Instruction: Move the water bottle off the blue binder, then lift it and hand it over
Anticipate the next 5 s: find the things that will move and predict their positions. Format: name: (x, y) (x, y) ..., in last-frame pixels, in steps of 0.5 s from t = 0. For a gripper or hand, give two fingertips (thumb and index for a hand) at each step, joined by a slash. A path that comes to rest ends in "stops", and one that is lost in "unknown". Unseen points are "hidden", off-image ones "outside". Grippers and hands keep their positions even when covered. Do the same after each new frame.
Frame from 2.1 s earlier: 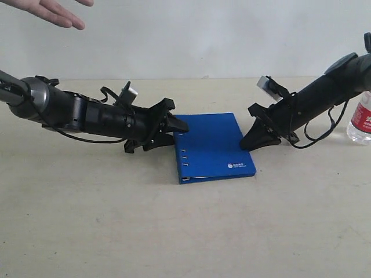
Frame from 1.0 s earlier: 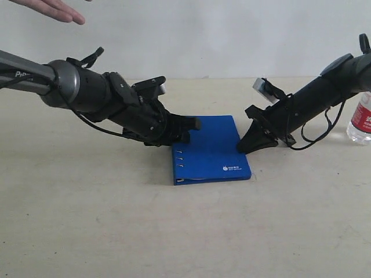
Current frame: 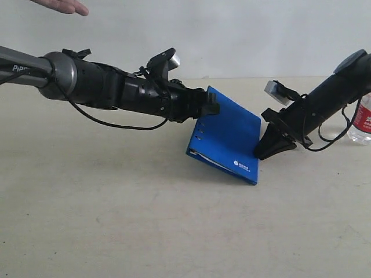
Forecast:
blue binder: (226, 136) (228, 148) (205, 198) (198, 214) (197, 218) (197, 218) (197, 218) (197, 218) (195, 221) (194, 216) (194, 206)
human hand: (88, 0)/(88, 13) (90, 0)/(89, 10) (88, 0)/(85, 10) (88, 0)/(86, 10) (88, 0)/(87, 11) (88, 0)/(87, 15) (82, 0)/(79, 10) (86, 0)/(83, 14) (100, 0)/(99, 17) (112, 0)/(110, 14) (119, 0)/(115, 9)
robot's left gripper: (209, 118)/(227, 116) (208, 142)/(232, 137) (279, 133)/(283, 135) (247, 145)/(250, 147) (172, 170)/(177, 171) (122, 200)/(128, 198) (144, 253)/(178, 228) (148, 250)/(182, 226) (136, 246)/(172, 224) (140, 220)/(175, 201) (132, 213)/(167, 196)
robot's right gripper: (251, 159)/(251, 159) (255, 162)/(255, 162) (231, 152)/(231, 152) (236, 145)/(236, 145) (259, 129)/(259, 129) (279, 124)/(299, 114) (238, 161)/(258, 164) (225, 170)/(241, 175) (220, 184)/(236, 193) (189, 211)/(203, 212) (192, 205)/(193, 204)

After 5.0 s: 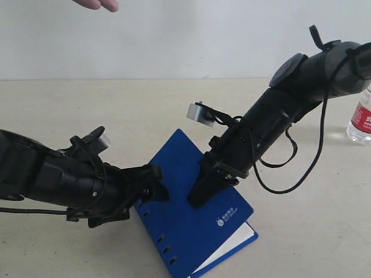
blue binder: (194, 206) (213, 184) (219, 155) (231, 147) (234, 106) (241, 105) (231, 113) (225, 111) (230, 109) (232, 126) (235, 144)
human hand: (119, 0)/(115, 9) (103, 0)/(97, 1) (100, 0)/(95, 5) (93, 0)/(87, 2) outside outside outside outside outside outside outside
robot's left gripper: (132, 213)/(167, 196) (132, 191)/(167, 180) (172, 141)/(184, 138) (167, 142)/(175, 140) (175, 128)/(199, 112) (190, 122)/(207, 119) (175, 118)/(189, 117) (157, 103)/(168, 97) (165, 126)/(173, 123) (166, 123)/(173, 128) (159, 119)/(166, 130)
robot's right gripper: (192, 205)/(193, 204) (217, 175)/(218, 175) (218, 155)/(219, 155) (226, 150)/(226, 150) (230, 121)/(230, 121) (243, 132)/(243, 132) (230, 130)/(230, 130) (236, 132)/(236, 131) (238, 116)/(238, 116) (232, 126)/(232, 126) (232, 141)/(232, 141)

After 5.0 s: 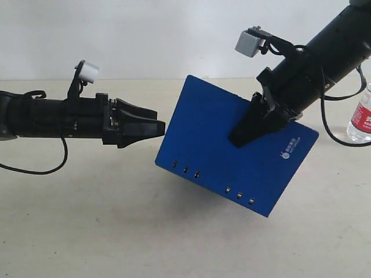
blue binder: (235, 145) (226, 108) (223, 55) (255, 96) (267, 158) (274, 158) (279, 163) (283, 168) (286, 173) stops
robot's left gripper: (160, 118)/(167, 130) (153, 120)/(160, 132) (128, 111)/(135, 116) (128, 111)/(135, 116) (126, 111)/(133, 115) (126, 111)/(133, 114) (156, 128)/(164, 129) (183, 156)/(199, 154) (193, 164)/(213, 156) (200, 161)/(219, 156) (166, 140)/(181, 132)
robot's right gripper: (232, 141)/(232, 141) (228, 115)/(228, 115) (209, 8)/(209, 8) (261, 126)/(261, 126) (266, 159)/(266, 158) (257, 163)/(282, 151) (274, 113)/(305, 112) (288, 145)/(322, 145) (279, 145)/(312, 149) (276, 41)/(297, 37) outside

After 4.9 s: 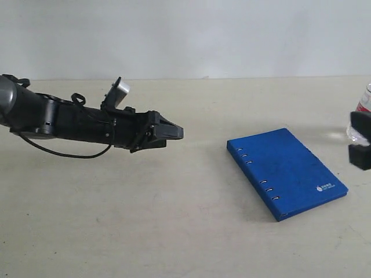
blue binder: (286, 173) (286, 173) (286, 173) (286, 173) (285, 173) (276, 165) (272, 162) (269, 160) (267, 158) (283, 148) (284, 159)
robot's left gripper: (169, 142)/(185, 135) (188, 151)/(204, 143) (196, 161)/(214, 154) (208, 150)/(227, 143) (223, 161)/(241, 153) (232, 153)/(249, 143) (236, 152)/(251, 142) (204, 133)/(216, 121) (207, 140)/(217, 128) stops
robot's right gripper: (352, 117)/outside (329, 152)/(352, 155) (324, 155)/(342, 164) (326, 155)/(341, 160) (310, 170)/(338, 183) (283, 155)/(298, 173) (291, 166)/(292, 167) (295, 171)/(296, 172) (285, 158)/(285, 159) (304, 137)/(304, 137) (293, 157)/(308, 162)

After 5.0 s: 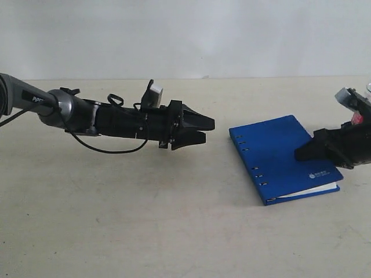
blue binder: (284, 159) (268, 159) (258, 145) (268, 145) (268, 147) (265, 146) (255, 139) (241, 128) (227, 117) (218, 111) (214, 109)
robot's left gripper: (208, 138)/(217, 126) (209, 138)/(217, 125) (203, 138)/(212, 124) (203, 135)/(212, 121) (204, 136)/(213, 121) (205, 143)/(214, 128) (200, 136)/(208, 120) (199, 133)/(207, 119) (198, 133)/(207, 119) (199, 127)/(207, 114) (203, 107)/(213, 94)
robot's right gripper: (293, 157)/(308, 162) (285, 159)/(291, 162) (274, 127)/(274, 127) (285, 128)/(292, 132) (291, 126)/(297, 130) (273, 139)/(279, 144) (266, 130)/(266, 130) (260, 108)/(260, 108) (241, 103)/(241, 103) (222, 106)/(222, 106) (215, 119)/(215, 119)

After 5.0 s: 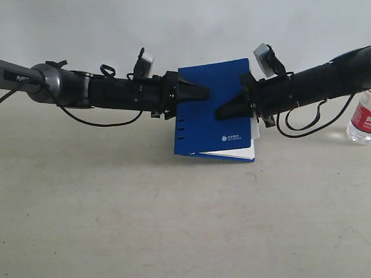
blue binder: (214, 109) (215, 109) (200, 99) (175, 89) (121, 61) (77, 68) (101, 34) (117, 17) (124, 18) (118, 34) (111, 49)
robot's left gripper: (203, 107)/(213, 94) (209, 106)/(217, 101) (183, 96)/(187, 92) (163, 85)/(170, 84) (100, 49)/(114, 57) (45, 39)/(65, 41) (31, 23)/(70, 28) (60, 84)/(65, 87) outside outside outside
robot's right gripper: (215, 119)/(215, 119) (217, 123)/(219, 124) (217, 139)/(237, 143) (245, 159)/(264, 152) (241, 90)/(258, 89) (287, 57)/(287, 57) (300, 43)/(301, 43) (304, 45)/(304, 45) (310, 47)/(311, 47) outside outside

